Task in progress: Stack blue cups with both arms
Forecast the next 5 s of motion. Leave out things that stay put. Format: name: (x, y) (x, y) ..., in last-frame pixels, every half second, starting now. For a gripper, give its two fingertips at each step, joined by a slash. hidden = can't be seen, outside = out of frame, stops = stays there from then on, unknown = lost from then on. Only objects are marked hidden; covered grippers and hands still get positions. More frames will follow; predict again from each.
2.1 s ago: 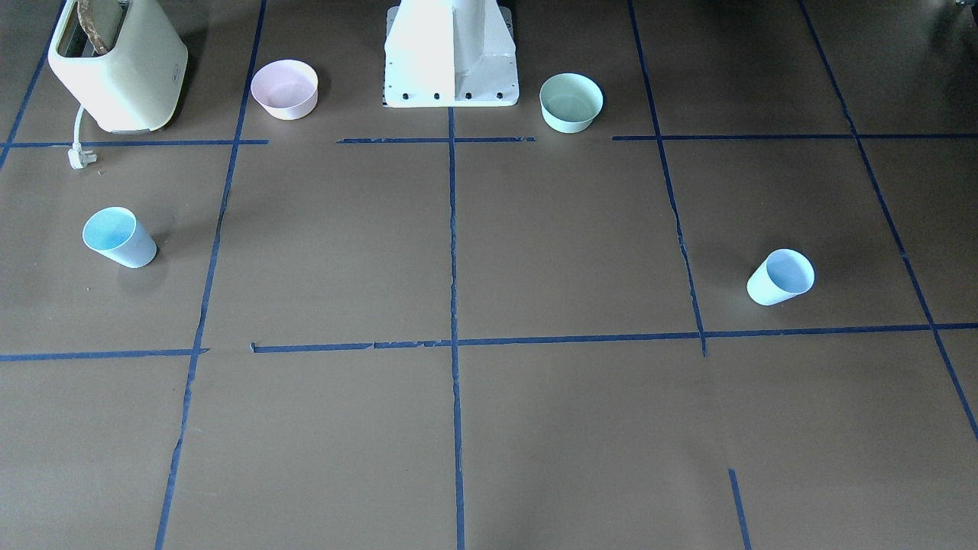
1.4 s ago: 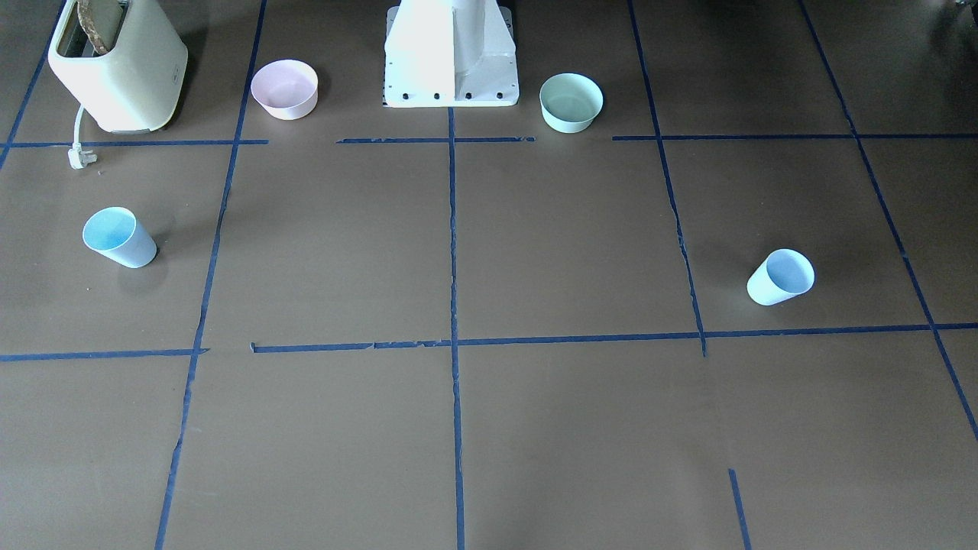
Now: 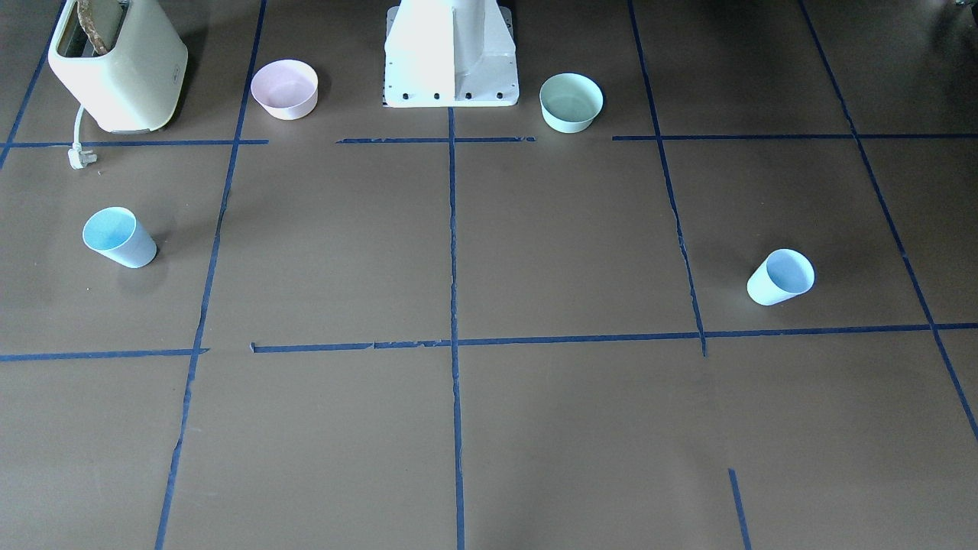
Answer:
light blue cup: (781, 277) (781, 277) (781, 277) (781, 277) (781, 277) (781, 277) (781, 277) (776, 270) (771, 262) (671, 248) (561, 236)
robot's left gripper: outside outside/(968, 173) (916, 197)/(865, 197) (878, 231)/(825, 233) (852, 258)/(802, 262) (837, 262)/(787, 267) (824, 269)/(777, 273) (809, 273)/(782, 275) (790, 264)/(789, 264) (734, 244)/(732, 245) (569, 228)/(567, 228)

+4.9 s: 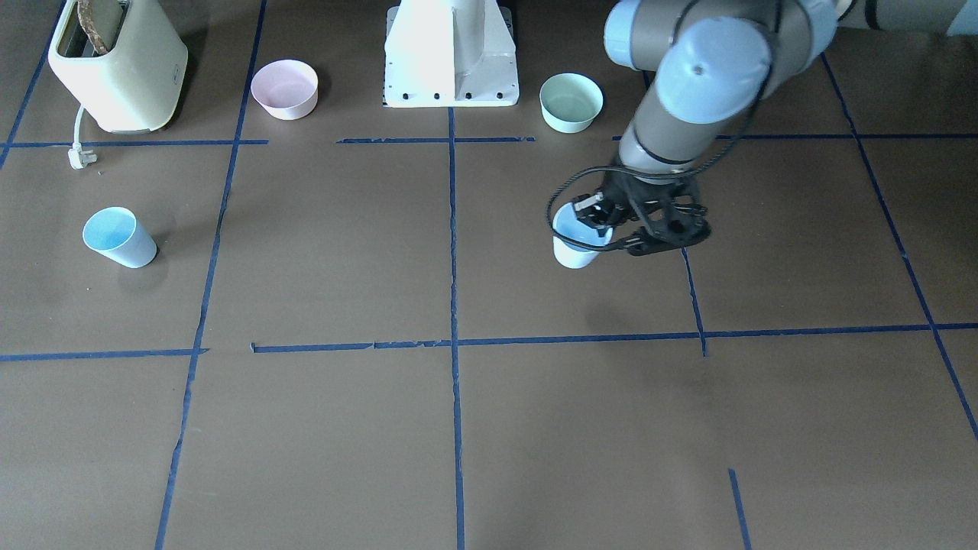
light blue cup: (581, 235) (481, 238) (465, 239) (461, 239) stops
robot's left gripper: (604, 231)/(602, 232) (498, 228)/(496, 228) (476, 236)/(475, 236) (473, 234)/(471, 235) (487, 228)/(452, 232) (508, 201)/(451, 207) (555, 176)/(495, 182) (580, 178)/(519, 184) (587, 177)/(525, 183) (593, 172)/(532, 178) (595, 170)/(534, 176)
robot's right gripper: outside outside outside outside outside outside (73, 245)/(16, 245) (105, 251)/(53, 251) (100, 233)/(49, 233) (119, 233)/(67, 233) (117, 238)/(80, 238)

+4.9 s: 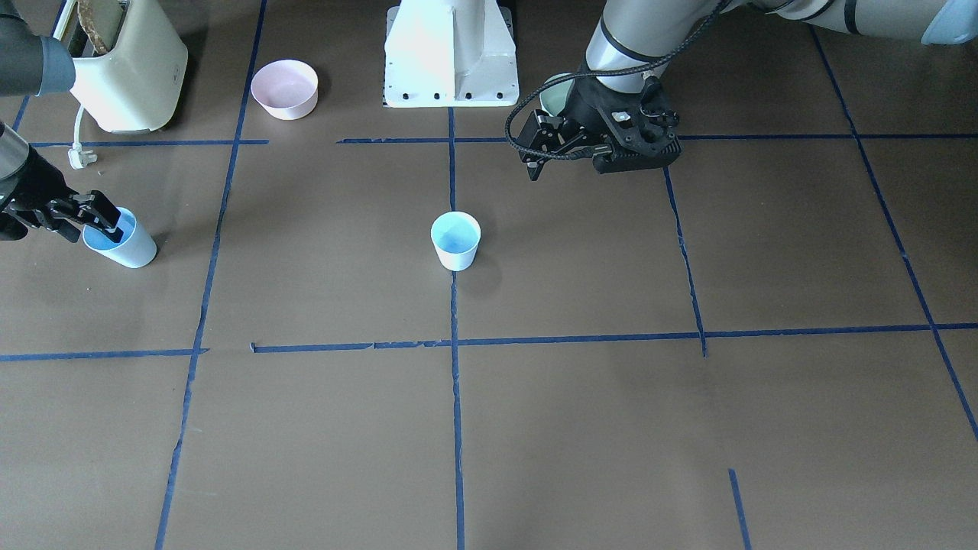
blue cup: (119, 237) (124, 231) (159, 222) (261, 204) (363, 185) (419, 192) (464, 206) (464, 212) (457, 218) (456, 226) (455, 235)
robot's left gripper: (594, 170)/(533, 176) (611, 168)/(550, 174) (677, 173)/(615, 178) (789, 194)/(723, 193) (853, 199)/(784, 196) (880, 195)/(811, 191) (912, 190)/(844, 185) stops
robot's right gripper: (120, 238)/(77, 238) (105, 237)/(102, 237) (113, 228)/(111, 228) (176, 213)/(175, 213) (331, 186)/(329, 186) (428, 194)/(426, 194) (447, 204)/(445, 204) (439, 209)/(437, 208) (434, 211)/(432, 211) (447, 212)/(415, 207) (448, 208)/(390, 199)

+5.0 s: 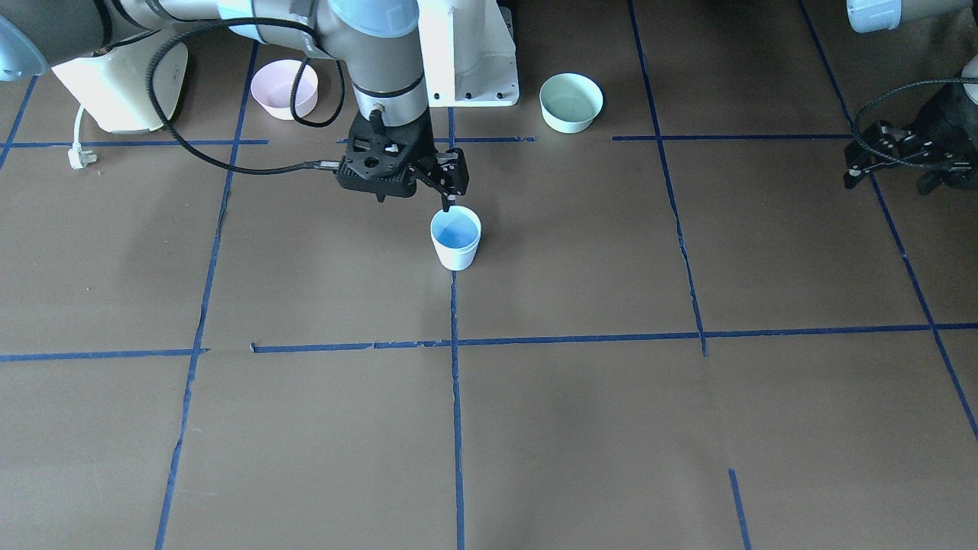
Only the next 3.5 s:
robot's left gripper: (917, 190)/(849, 184) outside/(923, 174) outside outside outside outside stops
robot's right gripper: (442, 207)/(383, 199) (288, 208)/(221, 208) (98, 221)/(20, 227) outside outside outside outside outside

